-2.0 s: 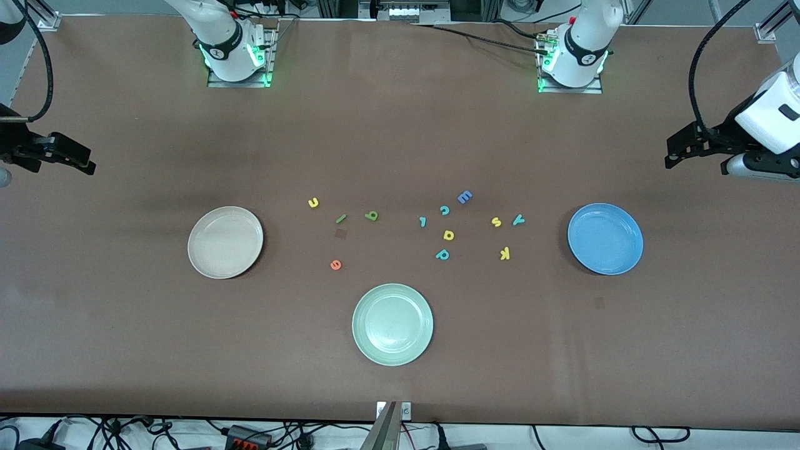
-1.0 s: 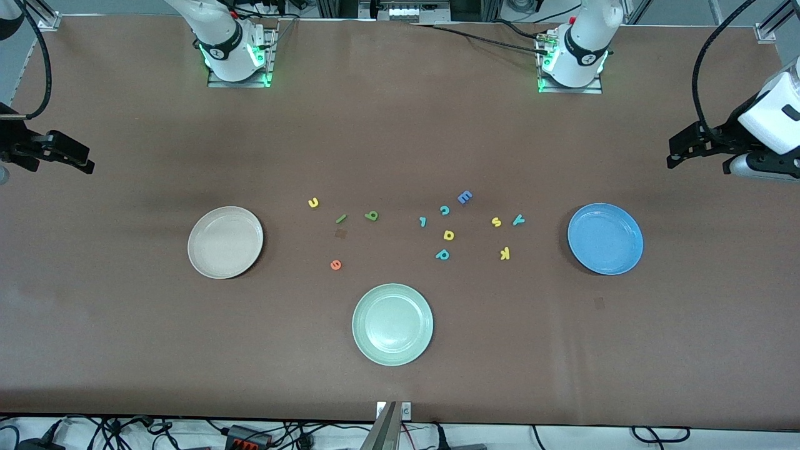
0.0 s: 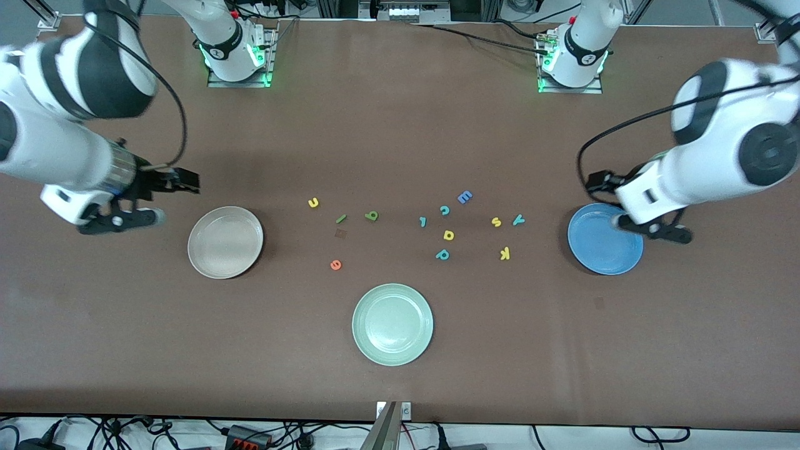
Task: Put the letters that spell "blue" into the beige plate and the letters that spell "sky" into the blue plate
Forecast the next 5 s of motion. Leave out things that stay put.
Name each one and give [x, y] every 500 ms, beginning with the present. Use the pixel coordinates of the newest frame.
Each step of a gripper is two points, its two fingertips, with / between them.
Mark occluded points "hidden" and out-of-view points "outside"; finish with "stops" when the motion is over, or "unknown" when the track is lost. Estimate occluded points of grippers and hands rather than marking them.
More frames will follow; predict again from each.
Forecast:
yellow letter k: [505, 254] [505, 254] [505, 254] hidden hidden hidden hidden hidden hidden hidden [581, 233]
robot's left gripper: [592, 190]/[633, 199] [525, 241]/[562, 245] [499, 251]/[532, 254] [492, 251]/[521, 254] [500, 256]/[512, 257] [510, 255]/[519, 256] [576, 243]/[585, 243] [583, 232]/[592, 231] [574, 232]/[602, 231] [542, 212]/[577, 216] [528, 183]/[559, 205]
robot's right gripper: [153, 197]/[196, 190] [240, 219]/[277, 212] [297, 202]/[330, 211] [324, 210]/[351, 227] [329, 211]/[351, 232] [334, 211]/[350, 229] [337, 210]/[350, 224] [341, 215]/[347, 221] [339, 221]/[341, 223] [277, 225]/[280, 227] [221, 223]/[224, 224]

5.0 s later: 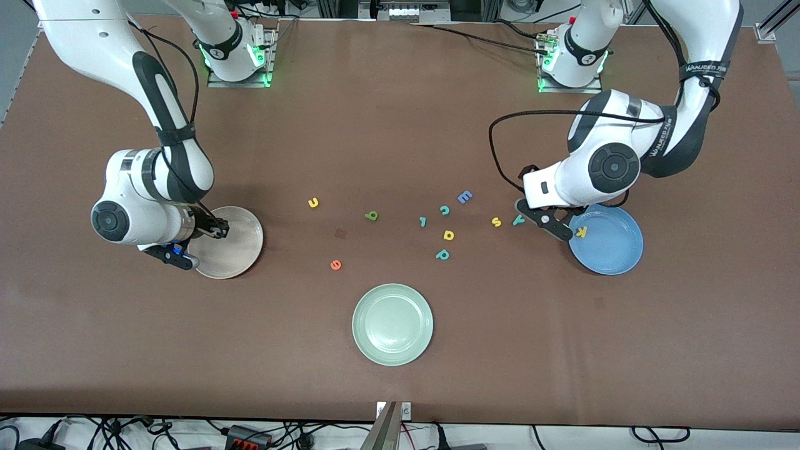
robot's left gripper: [528, 184]/[559, 205] [521, 194]/[546, 217] [510, 205]/[531, 229] [515, 215]/[529, 232] [517, 218]/[526, 229] [516, 218]/[522, 226] [518, 219]/[523, 226] [540, 218]/[546, 225] [592, 221]/[599, 228] [596, 221]/[614, 233] [548, 215]/[582, 225]
robot's right gripper: [221, 223]/[225, 225] [219, 222]/[236, 228] [271, 210]/[304, 210] [294, 206]/[326, 201] [296, 207]/[326, 199] [303, 204]/[321, 199] [304, 205]/[319, 200] [306, 207]/[315, 205] [253, 230]/[262, 229] [225, 227]/[234, 227] [227, 231]/[242, 231]

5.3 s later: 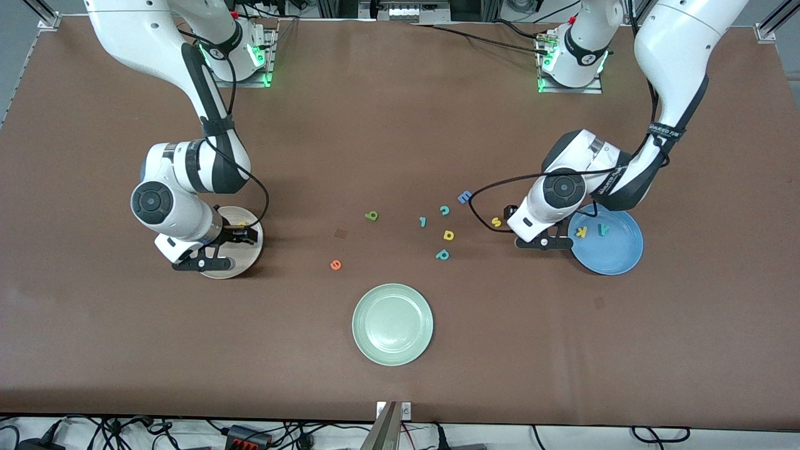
yellow letter s: [496, 222] hidden hidden hidden hidden hidden hidden hidden hidden hidden [608, 246]
robot's left gripper: [516, 217]/[550, 217] [487, 228]/[515, 214] [484, 229]/[505, 217] [488, 225]/[499, 219] [490, 225]/[496, 221] [523, 227]/[530, 224] [581, 235]/[589, 234] [604, 244]/[614, 244] [594, 247]/[626, 247] [620, 250]/[660, 249] [659, 227]/[705, 234]
robot's right gripper: [220, 241]/[250, 241] [260, 259]/[295, 254] [304, 271]/[339, 267] [320, 278]/[350, 272] [324, 273]/[346, 269] [324, 269]/[343, 265] [326, 269]/[341, 267] [325, 271]/[335, 270] [268, 255]/[279, 255] [212, 238]/[222, 238] [214, 242]/[225, 242]

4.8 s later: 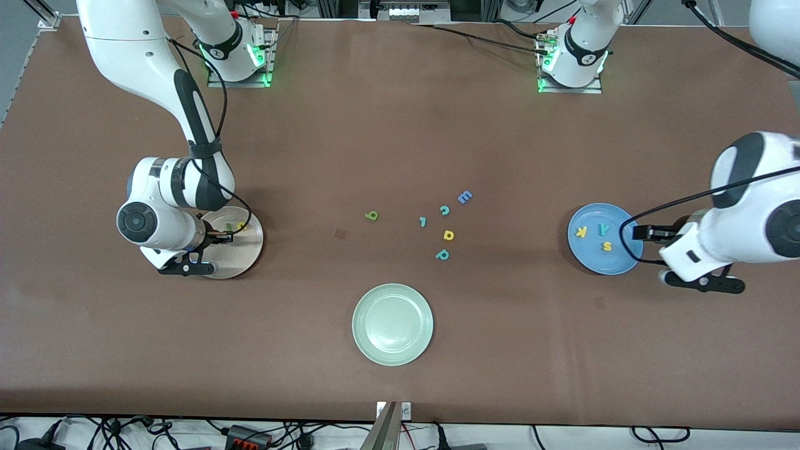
robot's left gripper: [639, 236]/[683, 240] [682, 208]/[735, 219] [690, 190]/[745, 197] [669, 166]/[720, 170] [666, 165]/[716, 169] stops
robot's right gripper: [214, 240]/[224, 240] [229, 246]/[253, 244] [257, 241]/[291, 234] [329, 227]/[361, 217] [350, 222]/[377, 205] [359, 224]/[380, 207] [366, 222]/[380, 209] [369, 221]/[378, 213] [361, 229]/[368, 223] [267, 249]/[277, 246] [222, 236]/[232, 234]

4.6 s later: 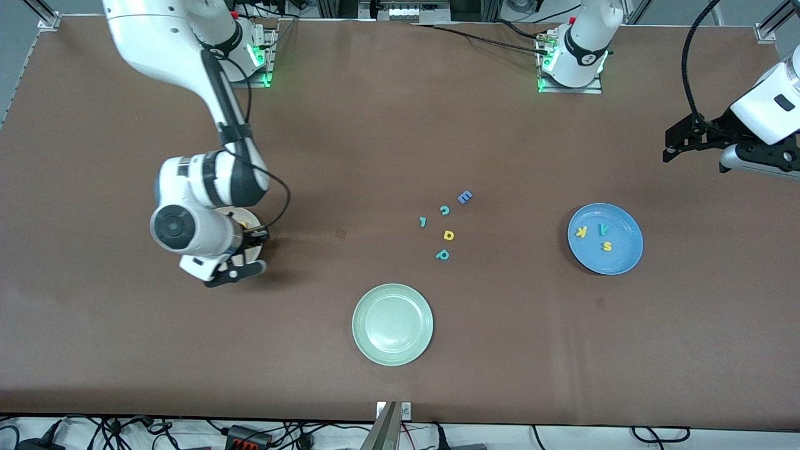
robot's right gripper: [249, 246]/[259, 243] [215, 236]/[224, 235] [202, 242]/[220, 239] [169, 242]/[205, 238] [94, 240]/[137, 240] [81, 218]/[124, 221] [25, 203]/[75, 207] [15, 194]/[68, 196] [36, 181]/[86, 183] [39, 162]/[89, 163] [40, 160]/[89, 162]

